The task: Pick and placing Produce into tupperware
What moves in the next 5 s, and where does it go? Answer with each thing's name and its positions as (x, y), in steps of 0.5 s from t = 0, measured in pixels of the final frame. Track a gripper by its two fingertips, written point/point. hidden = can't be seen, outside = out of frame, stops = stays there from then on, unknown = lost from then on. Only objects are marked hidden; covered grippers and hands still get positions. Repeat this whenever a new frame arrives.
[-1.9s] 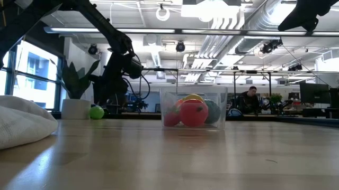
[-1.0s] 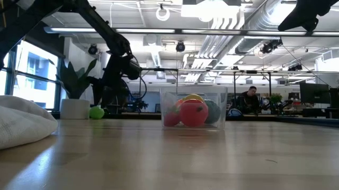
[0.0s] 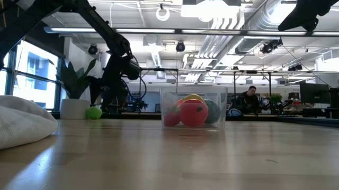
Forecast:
green toy pear: (94, 113) (94, 113) (95, 113) (96, 113) (96, 113) (96, 113) (97, 112) (97, 112) (97, 112) (113, 101) (141, 87)
robot's left gripper: (92, 104)/(102, 109) (91, 108)/(100, 113) (91, 110)/(100, 115) (92, 114)/(101, 119) (91, 114)/(100, 118) (92, 114)/(101, 118) (93, 114)/(100, 118) (93, 114)/(100, 118) (93, 114)/(100, 117) (109, 103)/(114, 106) (138, 91)/(141, 91)

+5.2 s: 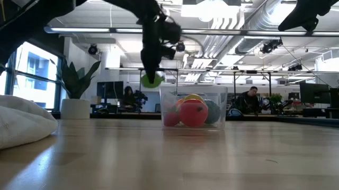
green toy pear: (151, 81) (184, 54) (190, 73) (195, 89) (195, 93) (194, 95) (193, 96) (191, 97) (190, 98) stops
robot's left gripper: (151, 84)/(151, 84) (187, 60)/(182, 59) (199, 77)/(196, 76) (199, 93)/(197, 93) (200, 94)/(198, 95) (198, 99)/(195, 100) (195, 99)/(192, 101) (194, 100)/(192, 101) (194, 100)/(191, 101) (195, 92)/(192, 92) (186, 51)/(181, 45)

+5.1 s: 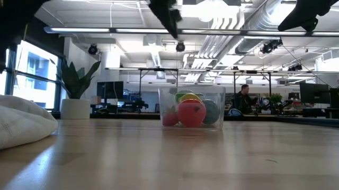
robot's left gripper: (178, 40)/(173, 33) (161, 16)/(153, 11) (167, 18)/(159, 14) (159, 10)/(149, 7) outside (91, 1)/outside (69, 6)/outside outside (70, 2)/outside (82, 11)/(79, 7) (85, 16)/(82, 11)
robot's right gripper: (279, 30)/(279, 30) (279, 30)/(279, 30) (279, 30)/(279, 30) (279, 30)/(279, 30) (279, 30)/(279, 30) (279, 30)/(279, 30) (276, 26)/(276, 26) (272, 19)/(272, 19) outside outside outside

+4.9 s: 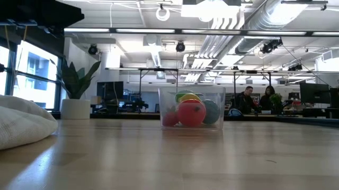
robot's left gripper: (85, 16)/(82, 12) (84, 13)/(82, 9) (84, 14)/(82, 9) (89, 34)/(87, 30) (88, 54)/(85, 52) stops
robot's right gripper: outside outside outside (275, 12)/(275, 12) (269, 43)/(269, 43) stops

